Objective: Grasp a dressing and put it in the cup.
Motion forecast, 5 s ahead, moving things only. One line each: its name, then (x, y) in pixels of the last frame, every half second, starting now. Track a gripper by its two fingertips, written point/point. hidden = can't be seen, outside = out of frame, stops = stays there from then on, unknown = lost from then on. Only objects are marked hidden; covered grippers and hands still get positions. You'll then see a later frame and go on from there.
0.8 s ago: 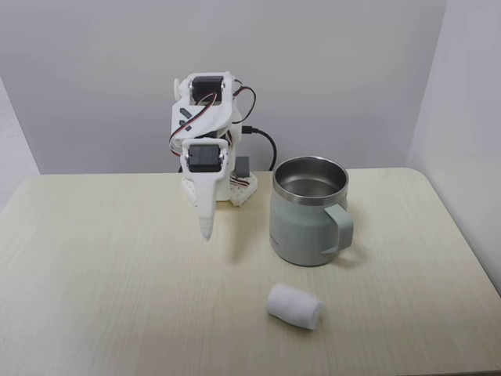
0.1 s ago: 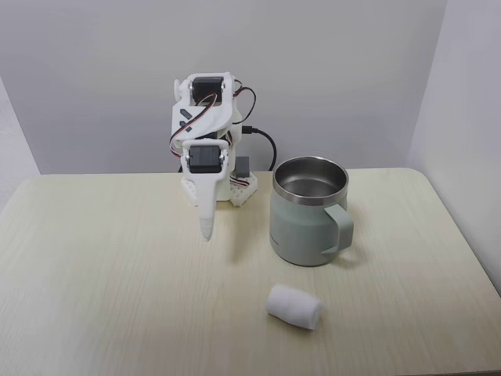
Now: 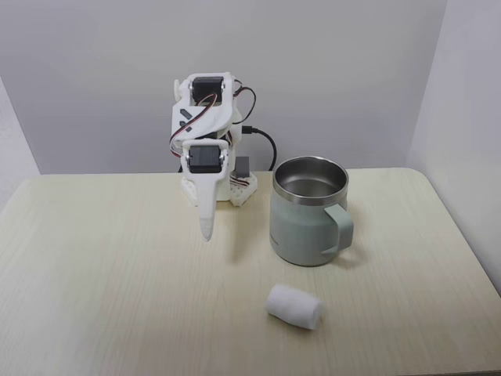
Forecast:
white gauze roll: (294, 306) (294, 306) (294, 306) (294, 306) (294, 306) (295, 309) (299, 295) (306, 252) (309, 198) (301, 122) (305, 138)
white robot gripper: (207, 236)/(207, 240) (204, 207)/(206, 209) (175, 195)/(193, 196) (231, 242)/(276, 229) (266, 287)/(324, 266) (271, 316)/(319, 297) (276, 305)/(318, 290) (285, 264)/(323, 250) (291, 213)/(325, 200) (290, 142)/(315, 128) (292, 155)/(320, 140)

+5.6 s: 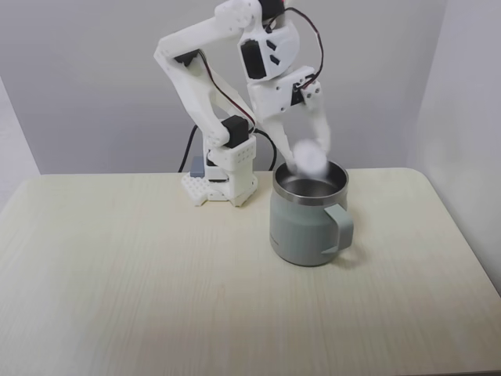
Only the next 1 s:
white gauze roll: (309, 158) (307, 176) (305, 195)
white robot gripper: (294, 172)/(326, 154) (290, 166)/(330, 146) (286, 161)/(333, 138)

